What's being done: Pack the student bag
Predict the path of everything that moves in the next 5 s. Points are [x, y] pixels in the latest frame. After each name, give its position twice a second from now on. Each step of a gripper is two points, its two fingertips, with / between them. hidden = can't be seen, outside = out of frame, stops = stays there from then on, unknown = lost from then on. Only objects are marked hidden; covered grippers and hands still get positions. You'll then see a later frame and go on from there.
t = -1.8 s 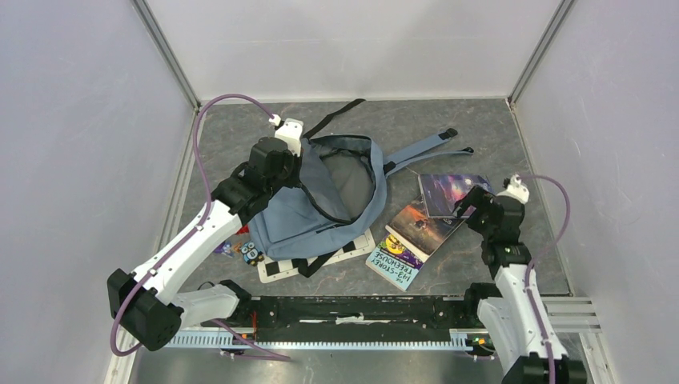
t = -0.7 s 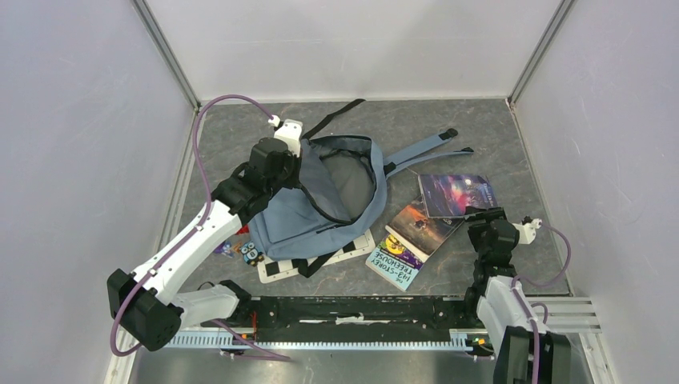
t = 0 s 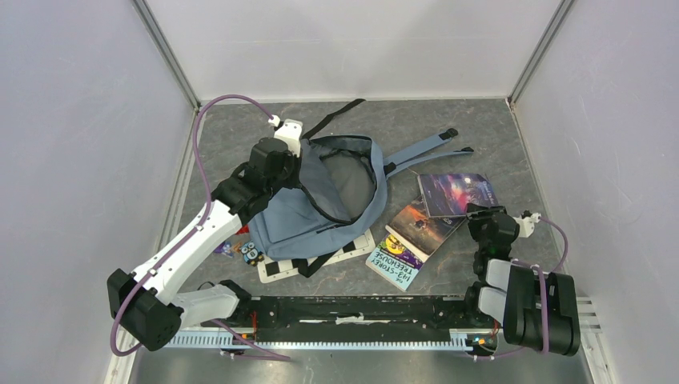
purple galaxy-cover book: [458, 195] [465, 187] [470, 169] [425, 152] [371, 162] [353, 185] [348, 196] [344, 204] [341, 206] [339, 206] [326, 208]
robot's right gripper: [469, 205]/[472, 215] [482, 191]/[484, 198] [491, 166]/[494, 170] [441, 120]/[444, 122] [374, 139]/[377, 138] [350, 159]/[354, 159] [347, 183]/[352, 181] [345, 197]/[358, 190] [370, 214]/[387, 209] [367, 222]/[380, 218] [347, 223]/[358, 221]

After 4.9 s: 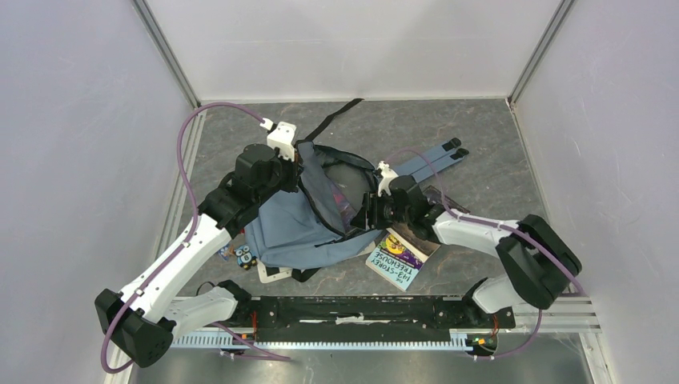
dark A Tale of Two Cities book: [426, 224] [426, 224] [426, 224] [426, 224] [426, 224] [423, 220] [420, 216] [416, 212] [437, 197] [447, 194] [444, 193]
light blue Treehouse book: [404, 251] [404, 251] [404, 251] [404, 251] [404, 251] [404, 251] [404, 251] [404, 251] [422, 259] [431, 263] [433, 265]
robot's right gripper: [351, 223]/[362, 221] [327, 221]/[338, 219] [370, 199]/[397, 195] [436, 222]/[462, 234] [436, 215]/[452, 232] [434, 212]/[444, 228] [434, 209]/[442, 222] [437, 205]/[438, 207] [455, 183]/[459, 183] [453, 181]/[457, 180] [439, 176]/[445, 175]

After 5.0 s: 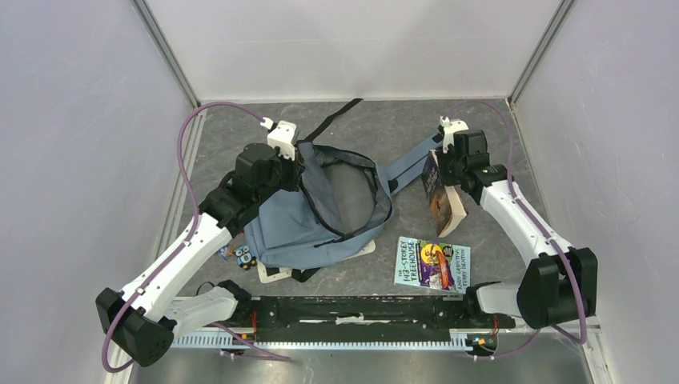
blue backpack: [317, 207] [317, 207] [317, 207] [316, 207] [313, 209] [306, 212] stops
dark A Tale of Two Cities book: [443, 193] [439, 194] [413, 189] [368, 182] [345, 187] [335, 199] [335, 194] [322, 194] [303, 202] hidden hidden
small blue owl figure: [245, 257] [245, 257] [245, 257] [244, 257] [241, 260] [232, 265] stops
robot's left gripper: [304, 167]/[304, 167] [304, 167]/[304, 167] [304, 167]/[304, 167] [306, 168]/[306, 168] [310, 168]/[310, 168] [313, 169]/[313, 169] [310, 153]/[310, 153] [320, 155]/[320, 155] [324, 158]/[324, 158] [321, 156]/[321, 156] [314, 154]/[314, 154]
robot's right gripper: [439, 175]/[445, 174] [432, 184]/[438, 183] [413, 166]/[419, 165] [354, 182]/[358, 181] [339, 177]/[342, 178] [327, 193]/[331, 194] [336, 177]/[339, 179] [313, 194]/[317, 195] [300, 200]/[308, 200] [316, 185]/[340, 179] [411, 199]/[441, 201]

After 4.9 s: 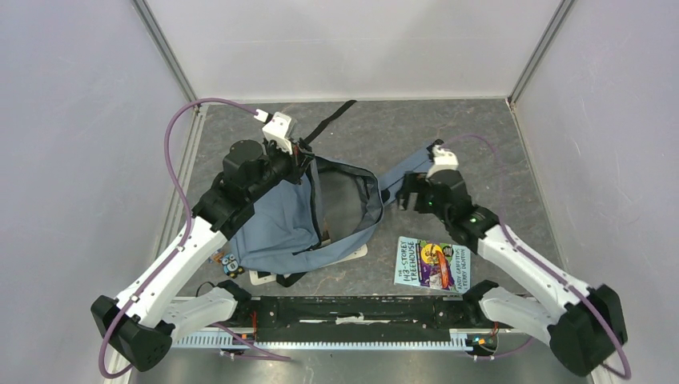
light blue Treehouse book: [433, 265] [428, 268] [423, 271] [418, 274] [418, 274] [418, 274] [418, 277] stops
robot's left gripper: [314, 154]/[314, 154] [314, 154]/[314, 154] [314, 154]/[314, 154] [314, 154]/[314, 154] [316, 155]/[316, 155] [317, 155]/[317, 155] [317, 155]/[317, 155] [318, 155]/[318, 155] [314, 154]/[327, 160] [370, 205]/[389, 228] [385, 260]/[403, 283]
robot's right gripper: [397, 194]/[426, 194] [454, 229]/[483, 241] [436, 235]/[459, 248] [424, 237]/[451, 242] [394, 252]/[411, 234] [387, 267]/[396, 245] [387, 267]/[391, 257] [388, 265]/[388, 265] [396, 238]/[423, 229] [434, 242]/[464, 251] [447, 256]/[475, 273]

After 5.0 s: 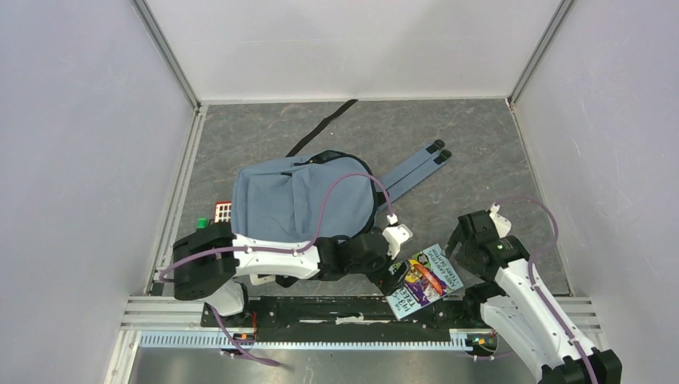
light blue Treehouse book: [418, 281] [418, 281] [416, 281] [415, 281] [419, 280] [424, 277] [421, 268] [425, 259] [415, 223] [362, 176] [359, 171]
robot's left gripper: [385, 261]/[403, 283] [383, 260]/[404, 279] [381, 263]/[399, 277] [366, 265]/[392, 275] [379, 284]/[403, 286] [387, 280]/[405, 280] [394, 265]/[406, 264] [398, 260]/[399, 260] [394, 215]/[395, 216] [340, 180]/[340, 180] [338, 176]/[339, 176]
robot's right gripper: [447, 256]/[475, 273] [438, 256]/[463, 277] [432, 263]/[458, 282] [429, 258]/[455, 275] [427, 251]/[453, 263] [427, 247]/[450, 257] [426, 244]/[446, 253] [425, 237]/[451, 246] [441, 175]/[472, 178] [410, 182]/[426, 192] [380, 182]/[386, 189]

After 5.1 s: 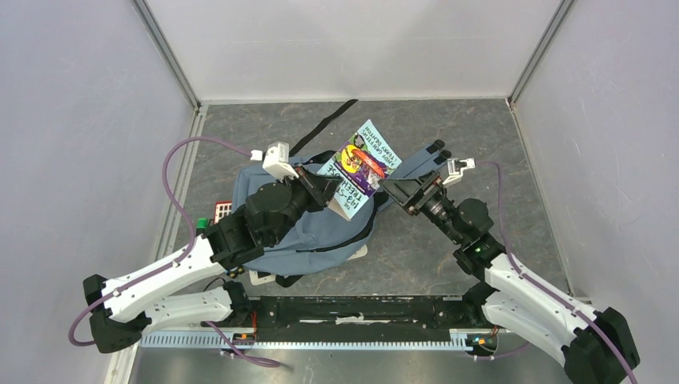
light blue Treehouse book: [359, 170] [371, 170] [392, 169] [437, 170] [446, 184] [427, 188] [384, 191] [368, 191] [367, 193] [367, 196] [361, 203]
robot's left gripper: [338, 177]/[339, 177] [347, 180]/[348, 179] [341, 187]/[366, 184] [358, 205]/[387, 217] [343, 197]/[370, 210] [333, 199]/[334, 199] [319, 182]/[319, 182] [311, 188]/[338, 196] [321, 196]/[343, 199] [335, 201]/[335, 201] [321, 197]/[321, 197]
robot's right gripper: [379, 180]/[385, 187] [368, 170]/[372, 176] [389, 168]/[392, 170] [442, 176]/[448, 177] [446, 185]/[453, 185] [436, 188]/[442, 188] [375, 192]/[379, 191] [362, 189]/[366, 190] [364, 194]/[368, 195] [368, 194]/[372, 195] [359, 202]/[362, 203]

